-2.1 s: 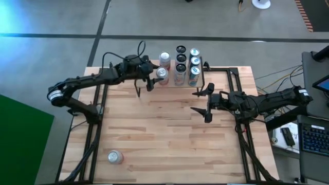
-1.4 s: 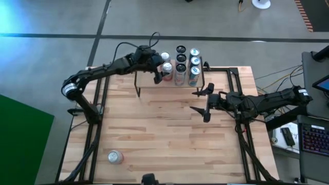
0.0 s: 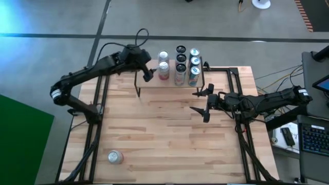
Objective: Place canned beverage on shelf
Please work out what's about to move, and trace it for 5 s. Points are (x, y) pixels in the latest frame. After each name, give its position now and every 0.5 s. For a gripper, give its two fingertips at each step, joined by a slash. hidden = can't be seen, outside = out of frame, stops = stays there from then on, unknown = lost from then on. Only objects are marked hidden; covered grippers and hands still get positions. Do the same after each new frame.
silver and red can: (116, 157) (116, 157) (116, 157) (116, 157) (116, 157) (116, 157) (116, 157) (117, 156) (120, 154) (122, 152) (126, 150)
robot's left gripper: (150, 58)/(157, 69) (138, 93)/(145, 104) (134, 118)/(140, 131) (137, 119)/(141, 132) (137, 111)/(142, 123) (119, 120)/(125, 130) (104, 132)/(110, 141) (97, 145)/(102, 156) (105, 158)/(109, 169) (119, 146)/(122, 157) (124, 146)/(129, 157)
robot's right gripper: (190, 107)/(192, 95) (190, 108)/(191, 96) (176, 120)/(176, 107) (160, 131)/(159, 120) (156, 135)/(156, 124) (143, 144)/(142, 132) (134, 152)/(131, 141) (136, 151)/(133, 141) (135, 151)/(132, 140) (139, 156)/(134, 146) (138, 153)/(135, 143)

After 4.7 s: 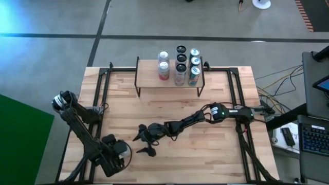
silver and red can: (123, 151) (127, 149) (128, 149) (129, 143) (129, 138) (134, 134) (143, 139) (150, 142) (153, 139) (152, 134) (154, 128)
robot's left gripper: (119, 147)/(123, 158) (124, 143)/(130, 154) (125, 142)/(133, 152) (124, 140)/(132, 147) (122, 136)/(130, 144) (132, 127)/(138, 137) (148, 131)/(150, 143) (153, 133)/(153, 145) (156, 133)/(156, 145) (155, 125)/(158, 141) (152, 119)/(157, 134)
robot's right gripper: (136, 153)/(133, 142) (138, 154)/(136, 144) (137, 149)/(136, 138) (137, 149)/(137, 138) (137, 147)/(137, 137) (155, 143)/(152, 133) (163, 147)/(156, 135) (157, 144)/(151, 132) (157, 145)/(151, 134) (154, 139)/(151, 129) (154, 135)/(153, 124)

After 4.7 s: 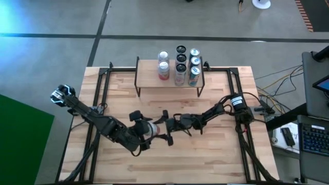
silver and red can: (151, 130) (156, 126) (157, 125) (157, 126) (157, 126) (157, 125) (155, 114) (158, 95) (158, 82) (162, 80) (167, 79)
robot's left gripper: (153, 120)/(157, 135) (152, 119)/(156, 134) (154, 117)/(158, 132) (156, 119)/(159, 132) (155, 116)/(160, 131) (156, 117)/(159, 128) (154, 107)/(157, 119) (156, 87)/(160, 98) (156, 74)/(160, 83) (159, 72)/(163, 81) (166, 71)/(169, 80)
robot's right gripper: (153, 136)/(151, 125) (158, 133)/(156, 123) (158, 133)/(156, 122) (158, 133)/(156, 123) (158, 133)/(156, 122) (159, 132)/(157, 122) (164, 119)/(166, 109) (178, 114)/(181, 104) (179, 110)/(183, 101) stops

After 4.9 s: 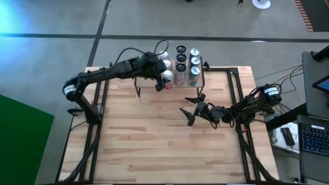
robot's left gripper: (166, 71)/(169, 80) (163, 69)/(167, 79) (164, 69)/(167, 78) (163, 67)/(167, 76) (160, 67)/(166, 78) (149, 70)/(155, 82) (150, 92)/(155, 104) (142, 103)/(143, 108) (131, 106)/(131, 106) (131, 110)/(131, 110) (135, 110)/(135, 110)
robot's right gripper: (179, 108)/(184, 99) (181, 108)/(186, 99) (182, 108)/(187, 99) (183, 109)/(188, 100) (184, 109)/(189, 100) (184, 111)/(187, 101) (184, 114)/(187, 104) (194, 113)/(194, 110) (210, 106)/(210, 105) (214, 108)/(214, 107) (212, 110)/(212, 110)

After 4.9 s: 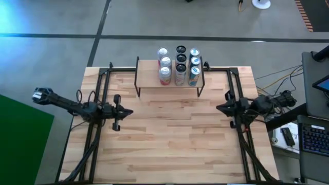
robot's left gripper: (134, 112)/(134, 112) (135, 106)/(135, 106) (133, 103)/(133, 103) (134, 103)/(134, 103) (135, 106)/(135, 106) (132, 101)/(132, 101) (129, 104)/(129, 104) (131, 106)/(131, 106) (130, 100)/(130, 101) stops
robot's right gripper: (213, 110)/(213, 110) (210, 108)/(210, 108) (205, 103)/(205, 103) (209, 103)/(209, 103) (208, 108)/(208, 108) (209, 110)/(209, 110) (209, 110)/(209, 110) (208, 104)/(208, 104) stops

